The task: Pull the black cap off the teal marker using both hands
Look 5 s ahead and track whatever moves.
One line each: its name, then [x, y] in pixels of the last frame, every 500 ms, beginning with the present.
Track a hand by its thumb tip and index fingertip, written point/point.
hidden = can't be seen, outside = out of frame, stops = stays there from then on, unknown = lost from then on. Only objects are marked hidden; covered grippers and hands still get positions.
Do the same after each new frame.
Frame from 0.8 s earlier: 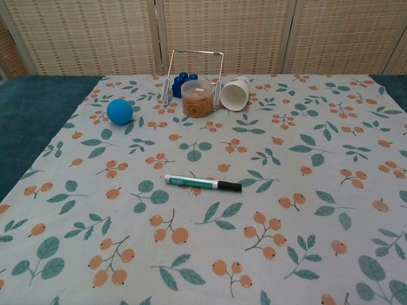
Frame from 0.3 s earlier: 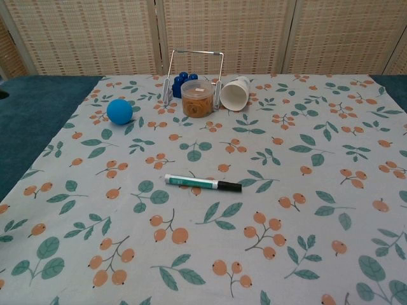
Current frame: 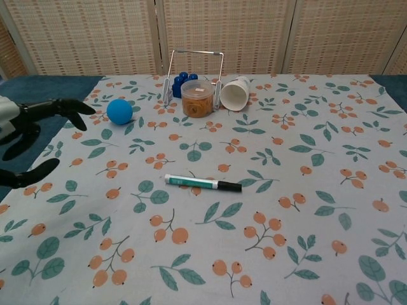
teal marker: [197, 182] [197, 182] [197, 182] [197, 183] [194, 184] [189, 180] [193, 173] stops
black marker cap: [230, 187] [230, 187] [230, 187] [230, 187] [227, 187] [223, 180] [230, 173] [232, 172] [231, 173] [232, 174] [231, 176]
left robot hand: [58, 161]/[85, 129] [121, 176]/[149, 144] [167, 188]/[193, 162] [181, 193]/[201, 176] [181, 191]/[196, 177] [177, 186]/[189, 174] [180, 181]/[192, 168] [177, 178]/[191, 164] [175, 178]/[189, 164] stops
right robot hand: outside outside outside outside outside outside [348, 170]/[325, 126] [261, 176]/[247, 145] [238, 182]/[230, 160] [235, 185]/[228, 165] [232, 185]/[228, 168]

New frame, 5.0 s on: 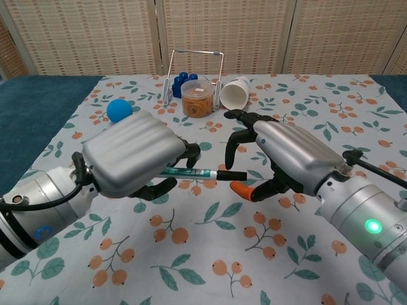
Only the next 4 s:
teal marker: [192, 173] [196, 175] [194, 175] [194, 174] [191, 170] [181, 168] [159, 174] [145, 186] [146, 198]
black marker cap: [231, 176] [235, 177] [233, 177] [234, 176] [239, 167] [253, 160] [239, 182] [226, 196] [226, 191]
left robot hand: [176, 181]/[189, 167] [178, 183]/[192, 168] [177, 183]/[191, 168] [177, 183]/[191, 168] [174, 178]/[188, 163] [165, 175]/[178, 161] [146, 181]/[158, 168] [132, 186]/[152, 167] [132, 187]/[163, 159]
right robot hand: [232, 185]/[228, 168] [232, 185]/[230, 170] [231, 185]/[230, 170] [231, 183]/[230, 169] [237, 174]/[238, 160] [250, 168]/[252, 154] [238, 189]/[239, 176] [229, 197]/[224, 169] [233, 183]/[221, 133]

